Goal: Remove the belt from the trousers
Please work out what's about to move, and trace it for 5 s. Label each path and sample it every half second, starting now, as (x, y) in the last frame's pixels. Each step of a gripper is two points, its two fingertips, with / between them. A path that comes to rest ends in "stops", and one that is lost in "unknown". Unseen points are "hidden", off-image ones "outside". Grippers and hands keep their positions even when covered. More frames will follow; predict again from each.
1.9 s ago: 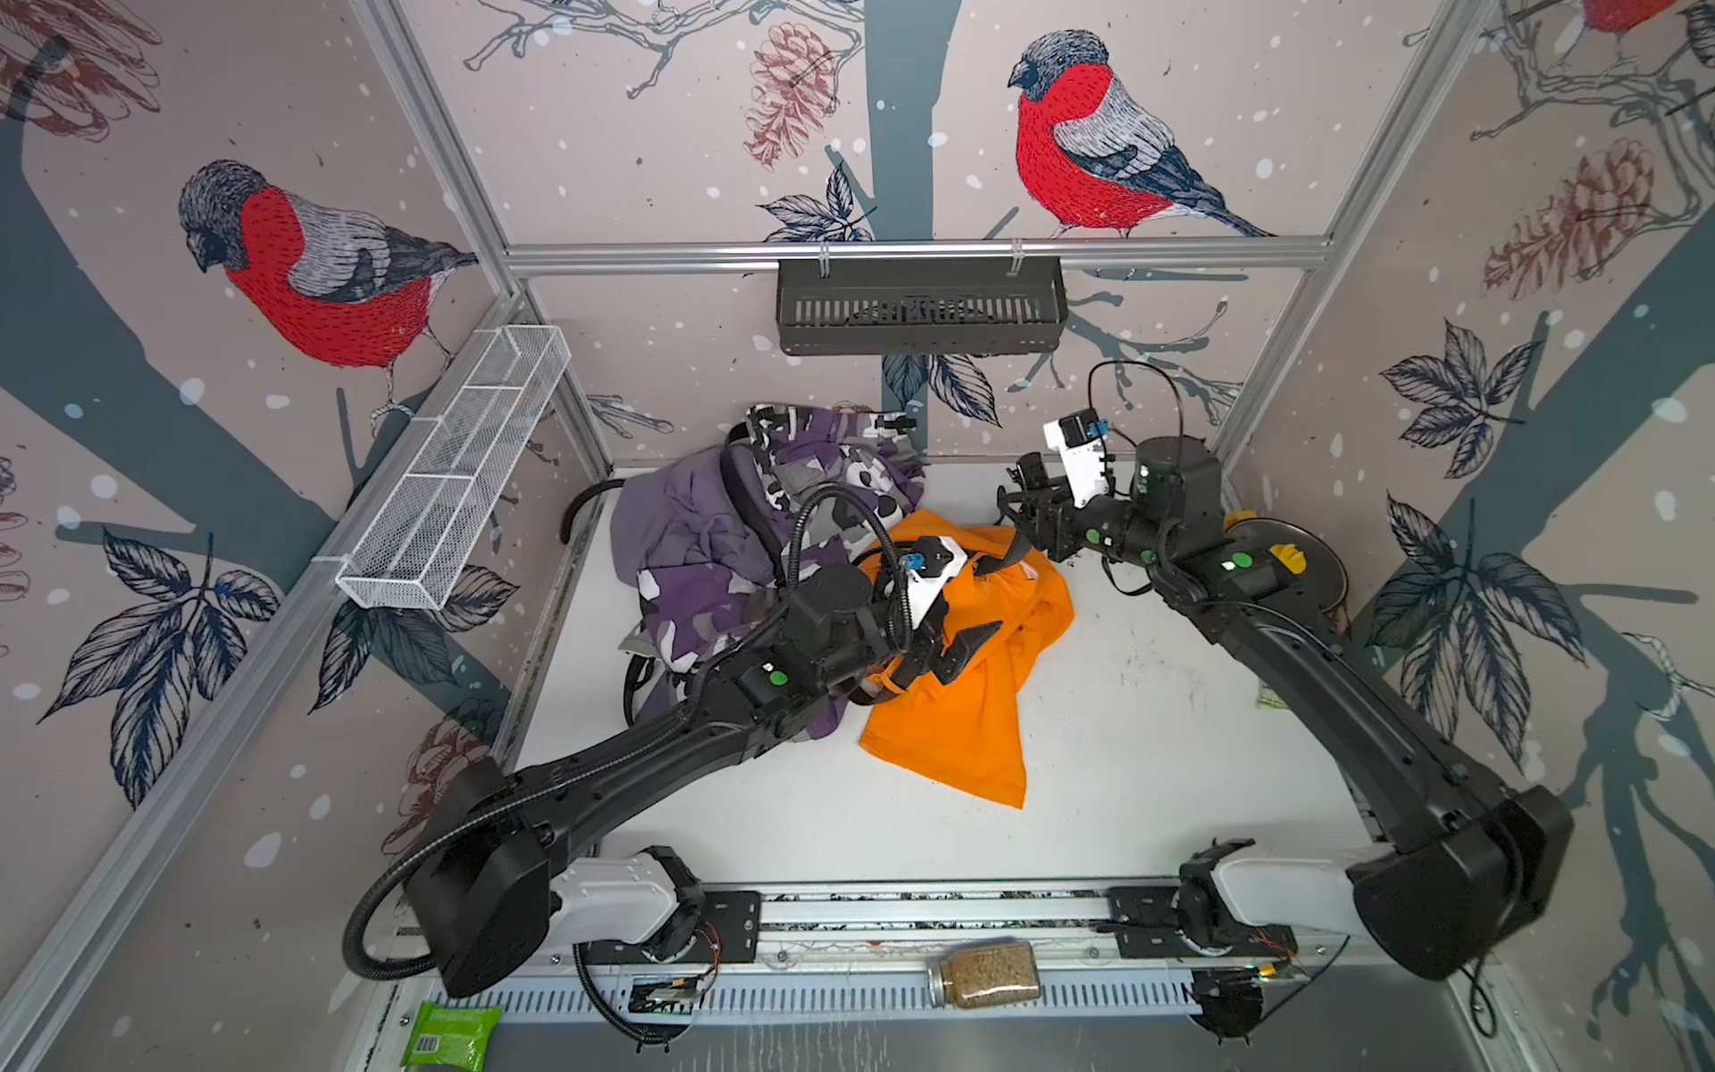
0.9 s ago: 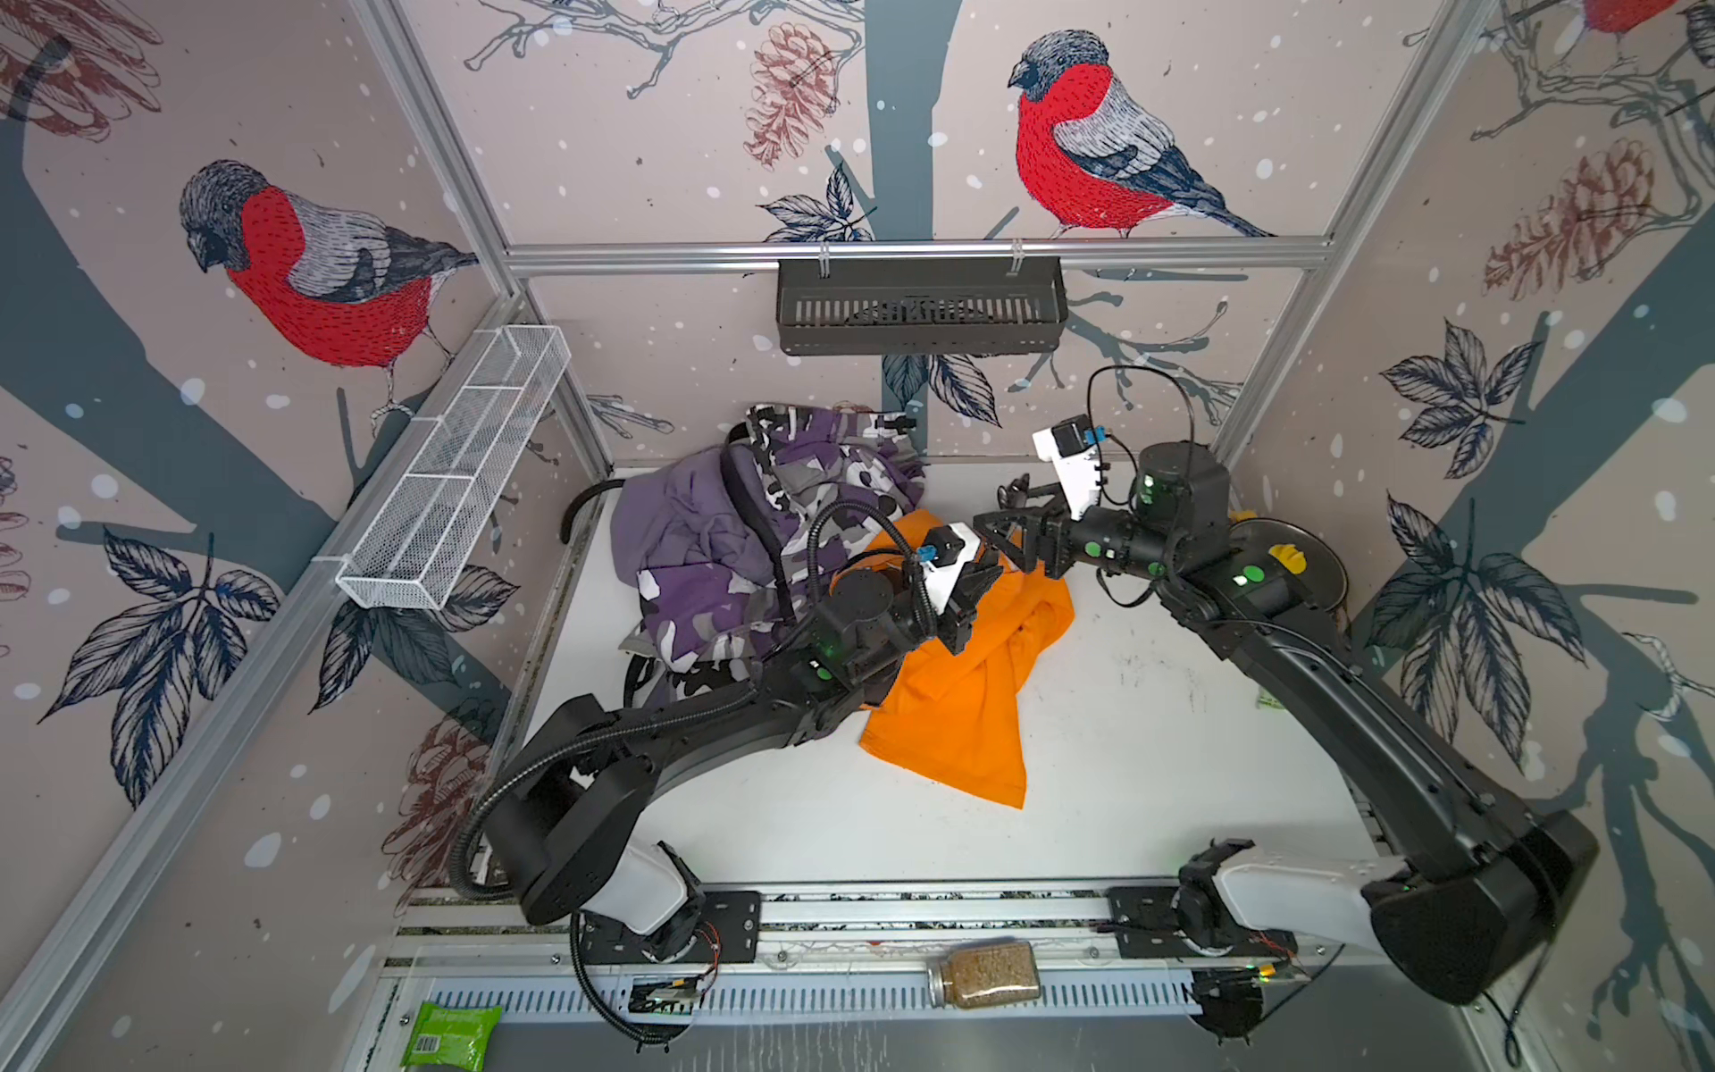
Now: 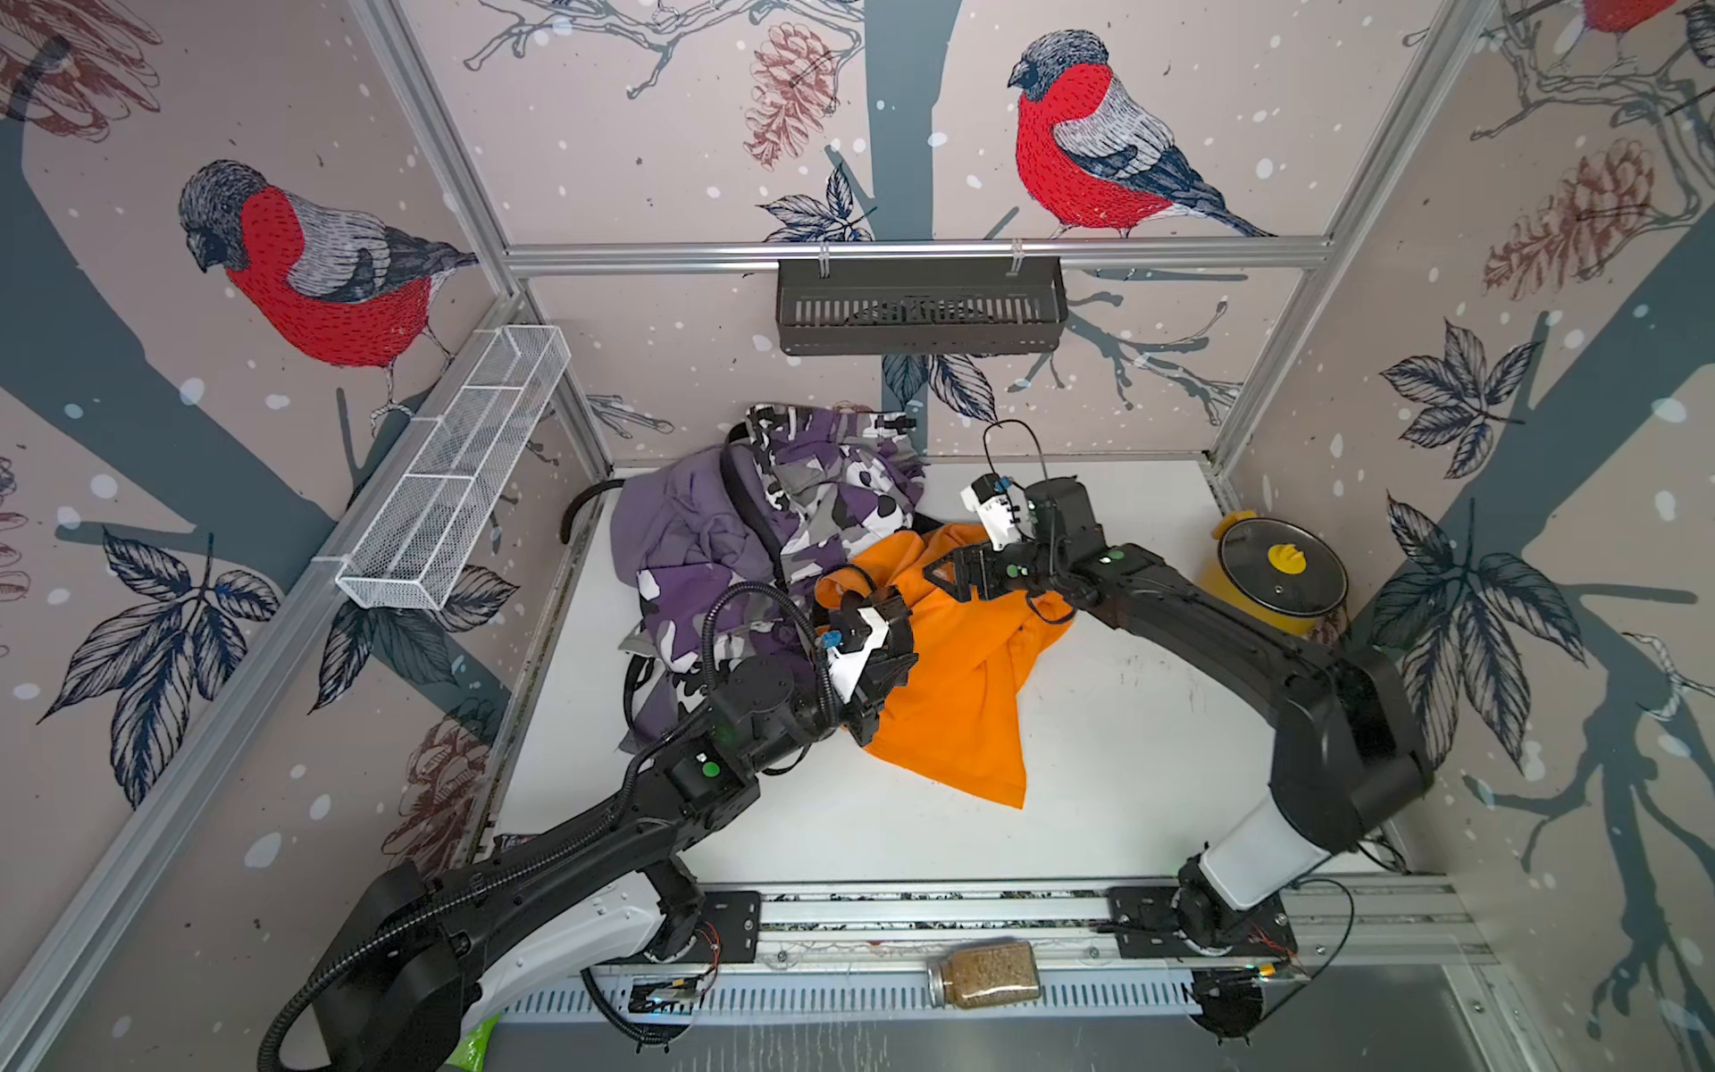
orange trousers: (959, 651) (957, 651) (961, 654) (965, 657) (967, 662) (962, 662) (994, 608) (1008, 613) (1021, 616) stops
dark leather belt with buckle: (900, 592) (892, 595) (907, 606) (921, 618) (927, 624) (911, 622) (957, 536) (978, 548) (1002, 571) stops
left gripper: (903, 622)/(892, 611) (898, 582)/(887, 571) (912, 623)/(901, 612) (927, 664)/(916, 653) (925, 694)/(914, 683) (903, 646)/(892, 635) (887, 614)/(879, 603) (826, 621)/(818, 610) (823, 646)/(809, 630) (931, 653)/(911, 630) (955, 624)/(940, 608)
right gripper: (951, 595)/(925, 568) (967, 579)/(951, 563) (979, 583)/(966, 568) (990, 587)/(980, 573) (967, 587)/(959, 574) (965, 608)/(957, 595) (1109, 498)/(1104, 482) (1159, 522)/(1154, 506) (1150, 501)/(1144, 485) stops

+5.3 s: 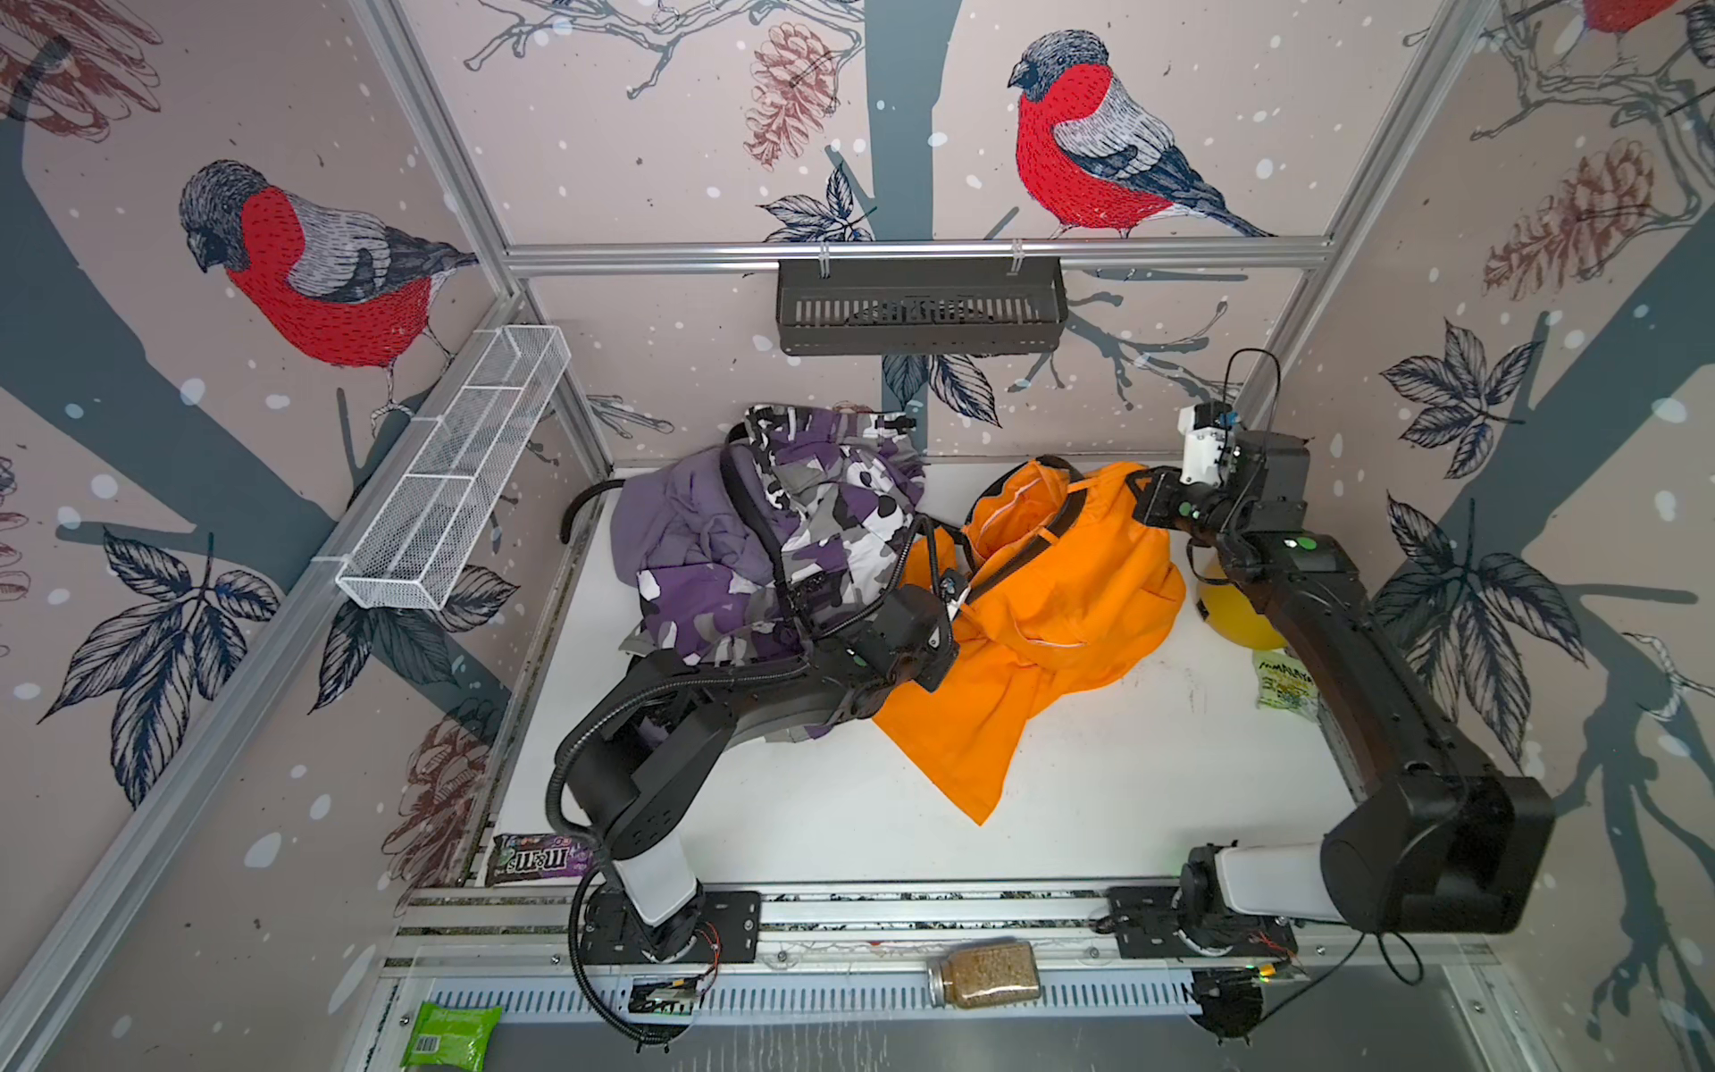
orange trousers: (1024, 614) (1020, 616) (1032, 620) (1041, 617) (1045, 610) (1048, 608) (1048, 608) (1061, 604) (1075, 600) (1095, 596) (1104, 599)
dark leather belt with buckle: (1000, 560) (968, 548) (954, 547) (952, 560) (949, 583) (949, 592) (946, 606) (926, 587) (906, 568) (847, 565) (804, 578)
left gripper: (962, 603)/(951, 592) (875, 592)/(864, 582) (819, 569)/(809, 561) (827, 594)/(813, 581) (893, 634)/(875, 611) (975, 595)/(962, 579) (970, 603)/(959, 590) (899, 592)/(888, 580) (828, 582)/(817, 571) (768, 557)/(758, 549) (705, 564)/(694, 557)
right gripper: (1136, 493)/(1131, 477) (1160, 510)/(1155, 494) (1195, 521)/(1192, 505) (1192, 510)/(1188, 494) (1167, 489)/(1161, 473) (1158, 488)/(1152, 472) (1166, 488)/(1160, 472) (1206, 492)/(1203, 476) (1246, 496)/(1246, 480) (1276, 500)/(1279, 483) (1292, 505)/(1294, 489)

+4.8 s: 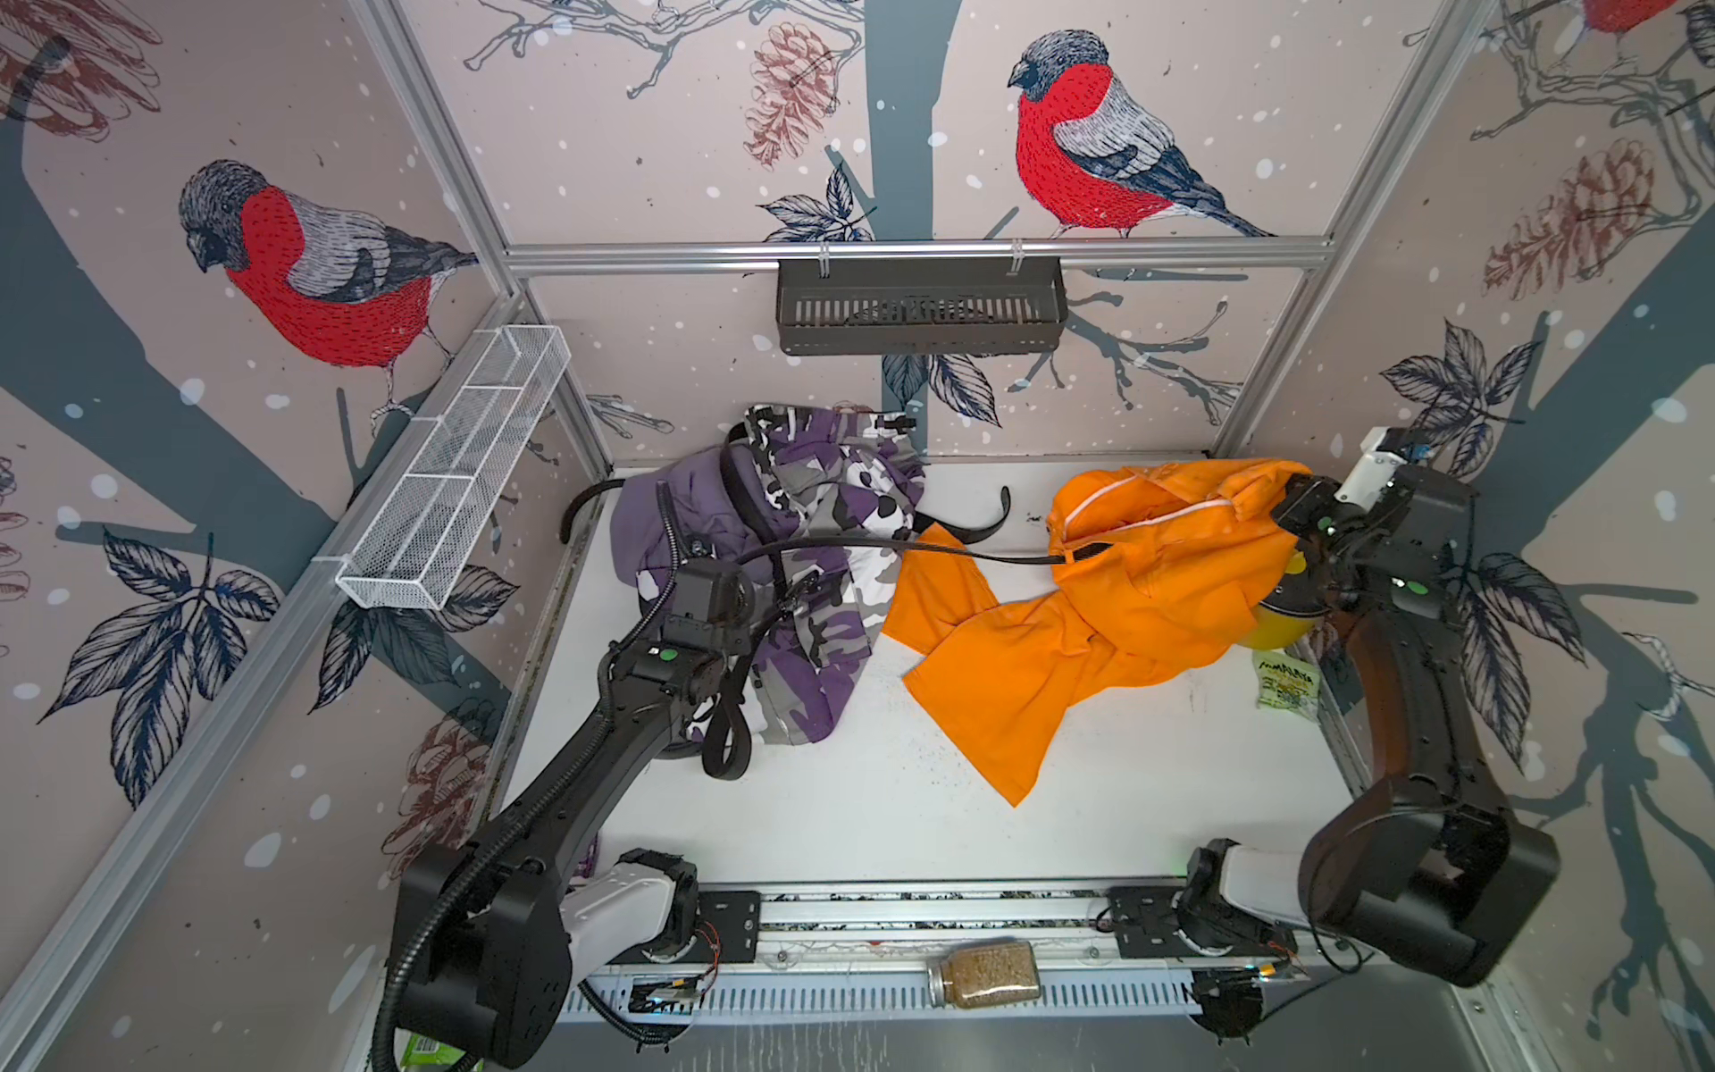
orange trousers: (1099, 598) (1100, 603) (1058, 617) stops
dark leather belt with buckle: (831, 568) (788, 572) (870, 500) (1038, 441) (1135, 436) (1114, 558) (1072, 597) (1053, 606) stops
left gripper: (748, 557)/(737, 549) (685, 550)/(675, 545) (809, 441)/(799, 433) (944, 320)/(933, 312) (1028, 271)/(1015, 263) (1067, 404)/(1054, 396) (1037, 492)/(1026, 483) (1007, 501)/(995, 487) (1013, 526)/(996, 500) (949, 544)/(927, 523) (814, 589)/(785, 575)
right gripper: (1281, 501)/(1284, 485) (1272, 504)/(1273, 487) (1129, 496)/(1124, 475) (1060, 553)/(1047, 523) (1124, 574)/(1109, 540) (1167, 596)/(1159, 558) (1186, 612)/(1184, 571) (1189, 613)/(1191, 572) (1166, 607)/(1165, 566) (1112, 598)/(1107, 555) (1088, 605)/(1082, 563)

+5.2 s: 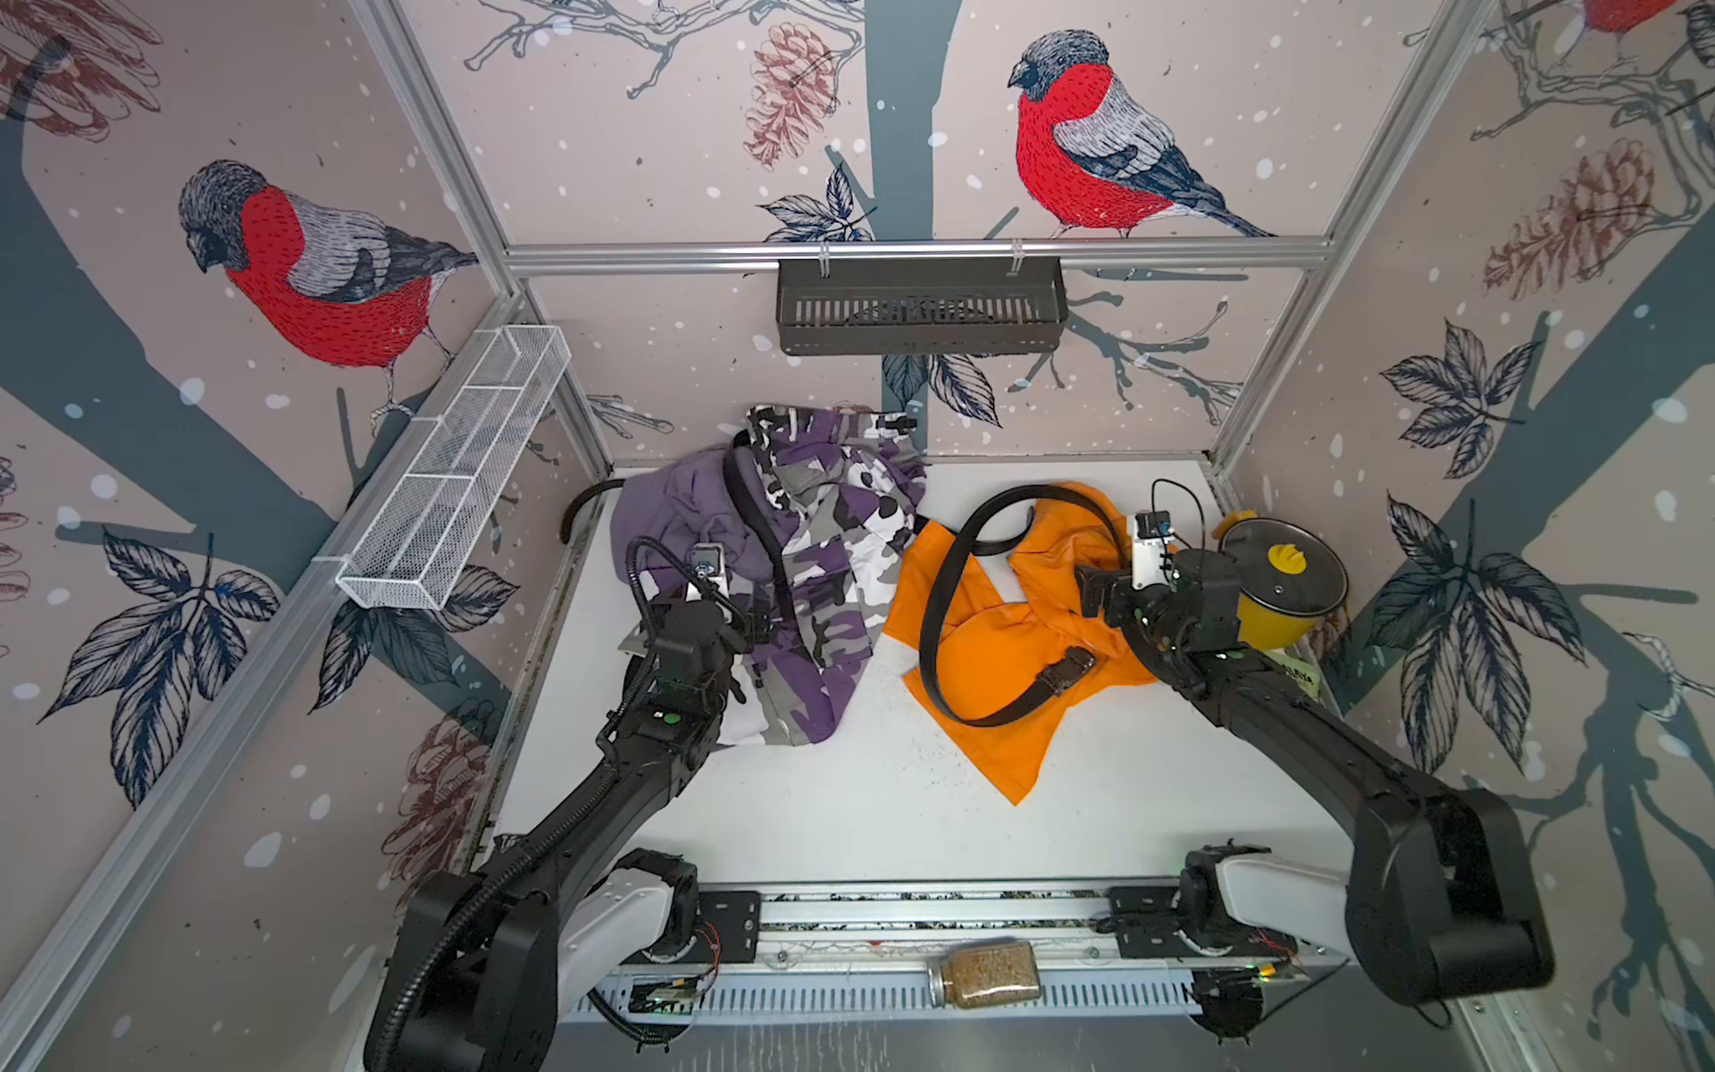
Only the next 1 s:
left gripper: (766, 606)/(737, 595) (753, 614)/(716, 606) (740, 623)/(695, 617)
right gripper: (1083, 611)/(1077, 568) (1094, 631)/(1088, 586) (1104, 650)/(1099, 605)

